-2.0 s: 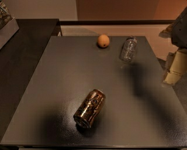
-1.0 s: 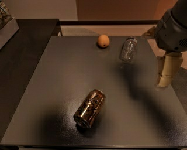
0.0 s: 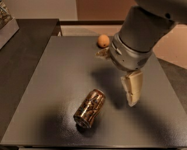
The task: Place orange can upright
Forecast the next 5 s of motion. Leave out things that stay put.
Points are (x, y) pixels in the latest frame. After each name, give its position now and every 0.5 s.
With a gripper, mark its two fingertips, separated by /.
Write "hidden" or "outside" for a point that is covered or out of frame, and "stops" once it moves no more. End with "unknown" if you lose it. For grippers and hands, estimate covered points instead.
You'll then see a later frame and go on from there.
orange soda can: (89, 109) (89, 109) (89, 109) (89, 109) (89, 109) (88, 107) (85, 102) (81, 86) (75, 71) (74, 68) (74, 62)
robot gripper: (96, 55)/(131, 106) (78, 71)/(122, 114) (66, 85)/(117, 120) (71, 90)/(111, 117) (75, 96)/(106, 115) (77, 99)/(102, 111) (77, 94)/(99, 105) (71, 77)/(93, 89) (65, 61)/(88, 74) (64, 57)/(87, 71) (61, 52)/(86, 63)

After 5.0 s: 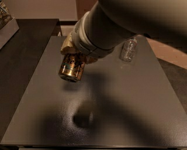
orange soda can: (74, 62) (74, 56) (76, 52) (78, 50) (80, 51) (81, 52) (82, 53) (79, 52) (76, 51) (74, 51) (76, 55)
robot gripper: (61, 52)/(86, 63) (61, 48)/(85, 55) (63, 46)/(86, 48) (65, 45)/(87, 45) (66, 47)/(88, 44) (67, 49)/(89, 45) (67, 51)/(89, 46) (66, 50)/(87, 45) (62, 50)/(83, 42) (61, 50)/(82, 40) (64, 54)/(84, 45)

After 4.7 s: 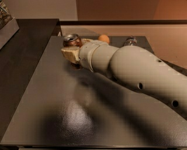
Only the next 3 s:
orange soda can: (75, 52) (77, 57) (79, 61) (80, 64) (81, 66) (81, 67) (79, 67)
robot gripper: (62, 51)/(83, 41) (65, 56)/(85, 47) (68, 61)/(87, 51) (70, 64)/(88, 55) (70, 65)/(89, 56) (70, 66)/(89, 57) (68, 66)/(88, 58)

